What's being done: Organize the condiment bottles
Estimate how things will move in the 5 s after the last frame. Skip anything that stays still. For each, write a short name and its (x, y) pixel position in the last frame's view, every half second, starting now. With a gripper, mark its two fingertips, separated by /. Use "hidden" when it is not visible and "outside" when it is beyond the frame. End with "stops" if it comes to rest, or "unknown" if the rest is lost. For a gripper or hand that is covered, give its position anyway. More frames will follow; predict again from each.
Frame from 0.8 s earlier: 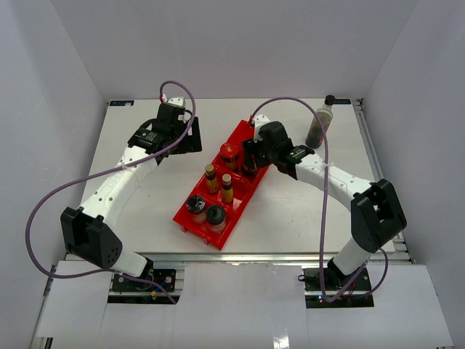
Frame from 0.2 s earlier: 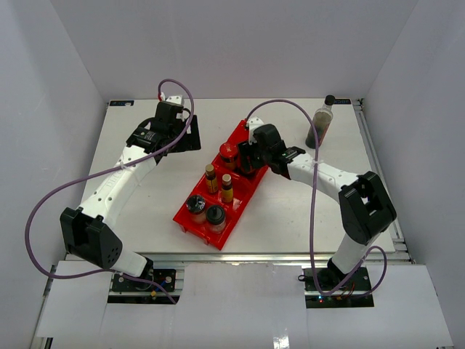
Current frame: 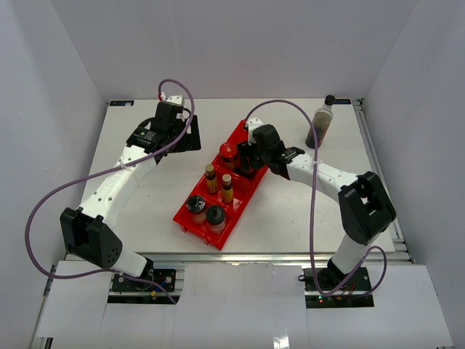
tall dark sauce bottle with black cap: (320, 124) (320, 124) (320, 124) (320, 124) (320, 124) (319, 124) (319, 124) (316, 125) (309, 126) (281, 114) (264, 114)
robot's right gripper: (241, 163)/(257, 156) (242, 147)/(263, 138) (298, 91)/(326, 89) (320, 99)/(346, 100) (316, 103)/(339, 103) (318, 110)/(332, 109) (320, 106)/(329, 106) (318, 107)/(327, 107) (307, 106)/(316, 105) (269, 97)/(278, 93) (258, 96)/(266, 92)

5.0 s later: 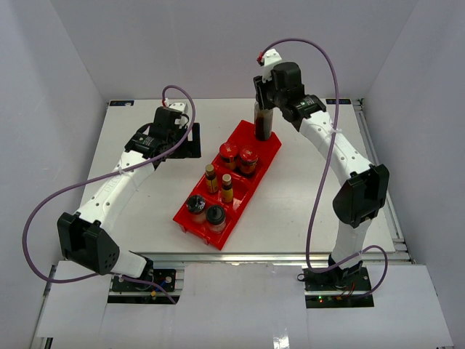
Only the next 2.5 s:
tall dark sauce bottle with black cap: (264, 116) (257, 127) stops
robot's left gripper: (175, 151)/(199, 151) (176, 152)/(200, 152) (176, 151)/(200, 151) (176, 150)/(200, 149) (178, 125)/(203, 125) (165, 120)/(190, 120)
robot's right gripper: (257, 97)/(266, 93) (252, 111)/(260, 108) (251, 115)/(259, 112) (245, 111)/(267, 102) (270, 101)/(296, 96) (295, 127)/(323, 123)

